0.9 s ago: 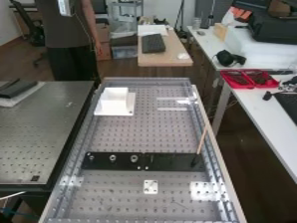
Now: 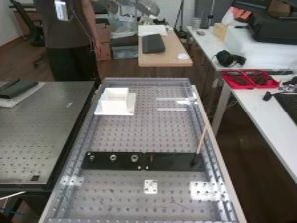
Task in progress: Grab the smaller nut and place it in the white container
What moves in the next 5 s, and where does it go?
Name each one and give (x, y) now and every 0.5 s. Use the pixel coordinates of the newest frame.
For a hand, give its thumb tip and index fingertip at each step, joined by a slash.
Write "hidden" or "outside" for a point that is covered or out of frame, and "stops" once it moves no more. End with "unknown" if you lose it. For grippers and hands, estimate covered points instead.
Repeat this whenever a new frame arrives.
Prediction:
five-fingered robot hand: (157, 13)/(170, 0) (150, 25)/(167, 7) (142, 32)/(163, 11) (135, 50)/(155, 30) (111, 98)/(132, 82) (93, 132)/(113, 118) (86, 159)/(105, 145) (88, 174)/(106, 160) (92, 178)/(110, 164) (93, 181)/(111, 168) (93, 185)/(111, 172)
human hand in black glove on the left: outside outside outside outside outside (40, 35)/(49, 32) (40, 39)/(49, 37) (42, 45)/(50, 45) (44, 48)/(51, 48) (44, 49)/(52, 49) (45, 50)/(52, 50)
bare human hand on the right: (97, 52)/(99, 56) (95, 53)/(97, 57) (93, 53)/(96, 57) (91, 53)/(93, 58) outside (78, 54)/(82, 58) (77, 54)/(80, 59) (75, 55)/(78, 59) stops

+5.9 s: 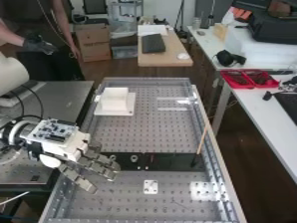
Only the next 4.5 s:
five-fingered robot hand: (95, 191)/(113, 178) (97, 190)/(114, 178) (98, 188)/(116, 175) (103, 177)/(120, 164) (120, 132)/(132, 119) (135, 89)/(142, 79) (140, 89)/(148, 80) (147, 87)/(157, 77) (161, 78)/(175, 62) (175, 68)/(194, 47)
human hand in black glove on the left: (45, 52)/(53, 52) (46, 52)/(53, 52) (46, 50)/(54, 50) (49, 46)/(57, 44) (61, 33)/(69, 28) (68, 26)/(75, 22) (68, 21)/(77, 17) (69, 17)/(78, 13) outside outside
bare human hand on the right: (74, 56)/(78, 60) (74, 56)/(78, 60) (74, 55)/(78, 60) (74, 55)/(78, 60) (74, 55)/(78, 59) (77, 52)/(82, 55) (94, 50)/(100, 51) (107, 49)/(114, 48) outside outside

